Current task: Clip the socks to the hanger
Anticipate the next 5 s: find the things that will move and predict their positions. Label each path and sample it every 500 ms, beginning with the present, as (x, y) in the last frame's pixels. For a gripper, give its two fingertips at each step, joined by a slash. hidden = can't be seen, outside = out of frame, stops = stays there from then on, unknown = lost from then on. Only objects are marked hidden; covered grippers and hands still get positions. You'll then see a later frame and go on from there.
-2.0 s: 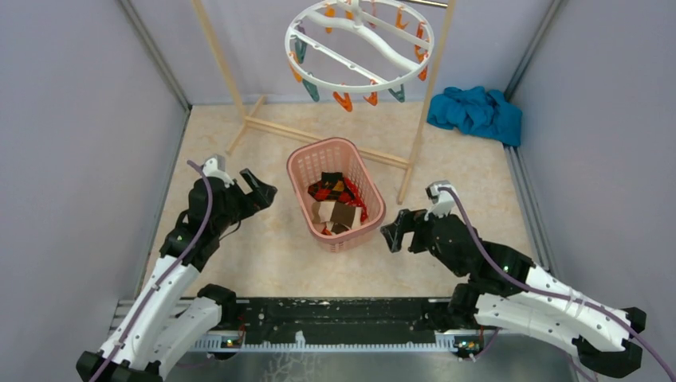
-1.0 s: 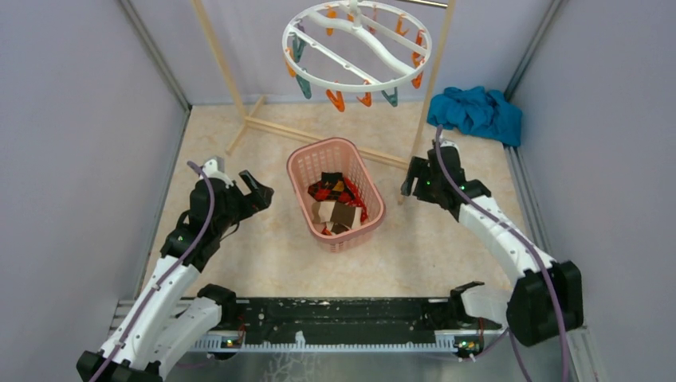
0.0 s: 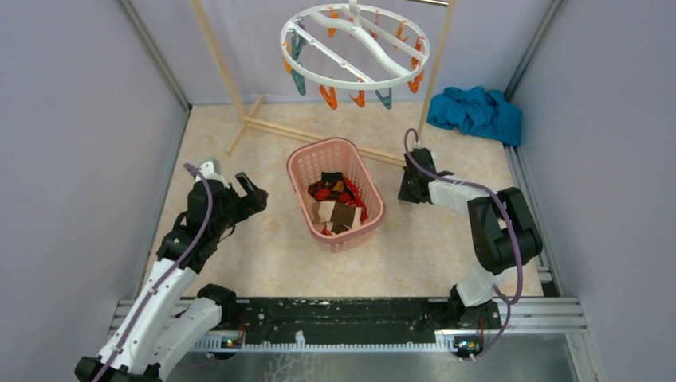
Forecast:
pink laundry basket: (336, 194) (336, 194) (336, 194) (334, 195) (315, 198) (267, 202) (255, 217) (254, 217) (247, 217) (240, 217) (234, 217)
wooden hanging rack: (326, 93) (341, 93) stops
white round clip hanger: (355, 47) (374, 45) (377, 45) (382, 45) (376, 45) (383, 44) (378, 44) (381, 44) (383, 46) stops
red polka-dot sock: (344, 203) (344, 203) (344, 203) (344, 205) (331, 215) (281, 217) (272, 227) (272, 227) (266, 227) (260, 227) (254, 227)
brown and cream sock: (336, 216) (336, 216) (336, 216) (334, 218) (316, 227) (267, 231) (261, 244) (261, 244) hidden hidden hidden
dark argyle sock: (330, 187) (330, 187) (330, 187) (330, 188) (320, 194) (264, 197) (250, 212) (250, 212) hidden hidden hidden
left gripper: (239, 174)/(267, 194) (246, 166)/(271, 189) (263, 147)/(287, 174) (300, 162)/(311, 192) (279, 196)/(283, 200) (233, 201)/(240, 206) (225, 205)/(237, 212) (190, 150)/(230, 172) (196, 154)/(233, 174) (202, 158)/(236, 176) (208, 162)/(239, 177)
right gripper: (400, 197)/(407, 201) (418, 188)/(426, 192) (412, 175)/(426, 182) (411, 176)/(425, 184) (401, 185)/(415, 194) (377, 197)/(395, 202) (369, 201)/(387, 204) (371, 201)/(387, 204) (377, 201)/(393, 203) (384, 200)/(399, 202) (390, 199)/(404, 202)

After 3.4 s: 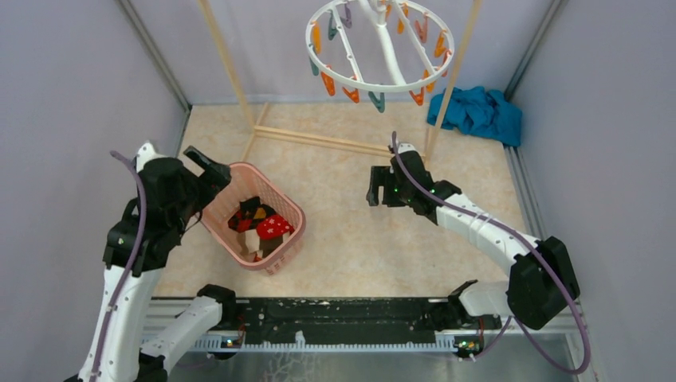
pink laundry basket: (255, 217) (248, 217) (241, 217) (235, 217) (228, 217) (222, 217) (215, 217) (208, 217) (202, 217) (195, 217) (189, 217)
white round clip hanger: (380, 44) (382, 45) (384, 47) (386, 48) (388, 49) (390, 50) (392, 51) (395, 52) (397, 53) stops
red polka-dot sock: (272, 227) (267, 227) (261, 227) (255, 227) (249, 227) (244, 227) (238, 227) (232, 228) (226, 228) (220, 228) (215, 228)
left gripper: (189, 150)/(229, 172) (195, 154)/(232, 174) (201, 158)/(235, 175) (207, 161)/(238, 177) (213, 165)/(241, 179) (219, 169)/(244, 180) (225, 173)/(247, 182) (231, 177)/(251, 183) (237, 181)/(254, 185) (243, 185)/(257, 187) (249, 188)/(260, 188)
right gripper: (370, 202)/(387, 204) (376, 201)/(392, 203) (383, 200)/(398, 202) (389, 199)/(403, 202) (395, 198)/(409, 201) (402, 197)/(415, 201) (408, 197)/(420, 200) (415, 196)/(426, 199) (421, 195)/(431, 199) (427, 194)/(437, 198) (434, 193)/(442, 198)

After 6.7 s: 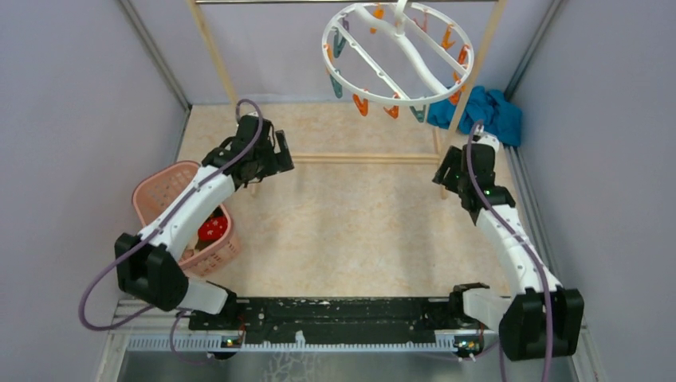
left gripper: (280, 132)/(292, 167) (318, 148)/(334, 177) (351, 152)/(368, 179) (368, 128)/(383, 162) (376, 112)/(389, 145) (376, 106)/(391, 139) (380, 107)/(394, 133) (387, 108)/(394, 126) (390, 108)/(394, 123) (389, 111)/(392, 122) (388, 116)/(391, 122)
right gripper: (434, 180)/(447, 188) (439, 178)/(446, 193) (441, 176)/(446, 197) (439, 174)/(445, 199) (438, 175)/(445, 201) (438, 176)/(447, 203) stops

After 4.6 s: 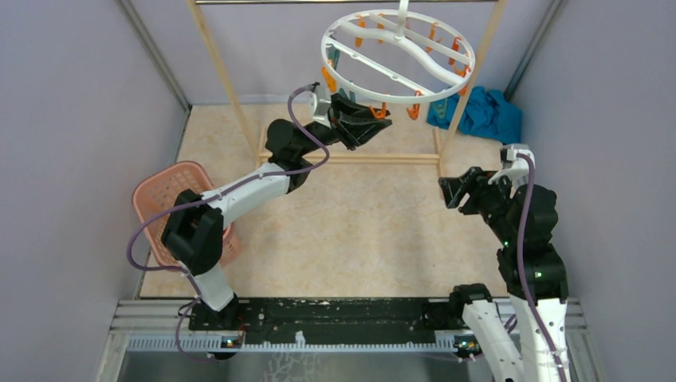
white round clip hanger: (398, 58) (401, 57) (400, 56) (401, 56) (388, 56) (368, 56) (349, 56) (349, 57) (355, 58) (338, 57) (333, 57)
left gripper: (389, 112)/(392, 122) (388, 117)/(391, 122) (384, 120)/(387, 125) (374, 124)/(377, 129) (367, 126)/(369, 131) (361, 128)/(364, 133) (361, 129)/(363, 134) (359, 129)/(360, 135) (360, 132)/(361, 138) (360, 133)/(368, 147) (361, 133)/(370, 149)
right gripper: (439, 179)/(448, 207) (438, 179)/(448, 208) (431, 149)/(447, 178) (388, 132)/(400, 157) (367, 125)/(377, 151) (356, 121)/(364, 147) (355, 120)/(362, 146) (352, 120)/(360, 144) (353, 121)/(362, 137) (354, 115)/(365, 134) (356, 113)/(367, 134)

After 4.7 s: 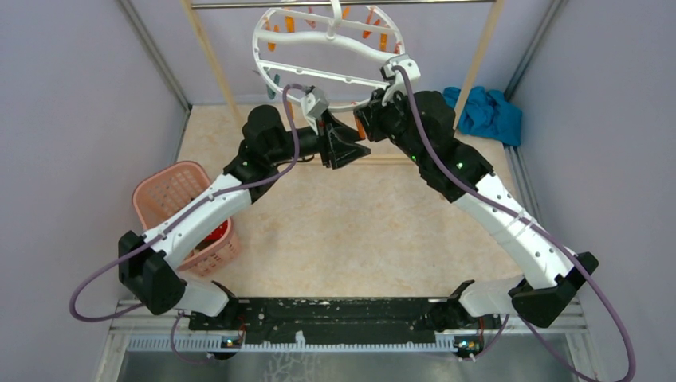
white round clip hanger: (330, 57) (336, 57) (342, 57) stops
left gripper: (360, 134)/(371, 151) (362, 133)/(369, 147) (364, 131)/(368, 143) (363, 130)/(366, 140) (360, 129)/(362, 135) stops
right gripper: (355, 112)/(367, 133) (357, 113)/(367, 134) (358, 114)/(368, 136) (359, 118)/(369, 140) (359, 124)/(371, 148) (355, 127)/(366, 152) (348, 130)/(357, 155) (346, 128)/(356, 154) (348, 121)/(360, 147) stops

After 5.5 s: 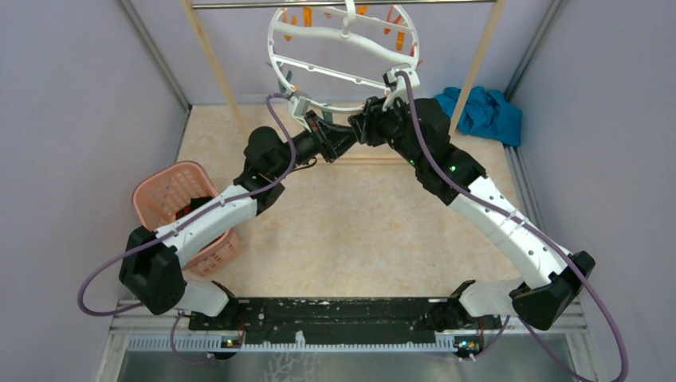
white round clip hanger: (343, 56) (345, 57) (346, 58) (348, 59) (351, 59) (356, 59) (362, 59) stops
red polka-dot sock: hidden hidden hidden hidden (211, 225) (209, 216) (207, 207) (204, 198) (208, 204) (209, 205) (225, 174)
brown and cream sock: (196, 246) hidden hidden hidden hidden hidden hidden (195, 217) (202, 226) stops
left gripper: (356, 130)/(358, 135) (318, 143)/(322, 149) (280, 156)/(286, 162) (242, 169)/(250, 176) (216, 178)/(225, 185) (208, 179)/(216, 186) (200, 180)/(207, 186) (192, 181)/(197, 187) (196, 187)/(200, 192) (199, 190)/(204, 195) (230, 154)/(233, 159)
right gripper: (349, 119)/(359, 140) (351, 120)/(362, 139) (354, 120)/(364, 137) (357, 120)/(367, 136) (360, 121)/(370, 135) (364, 122)/(374, 136) (368, 122)/(377, 137) stops

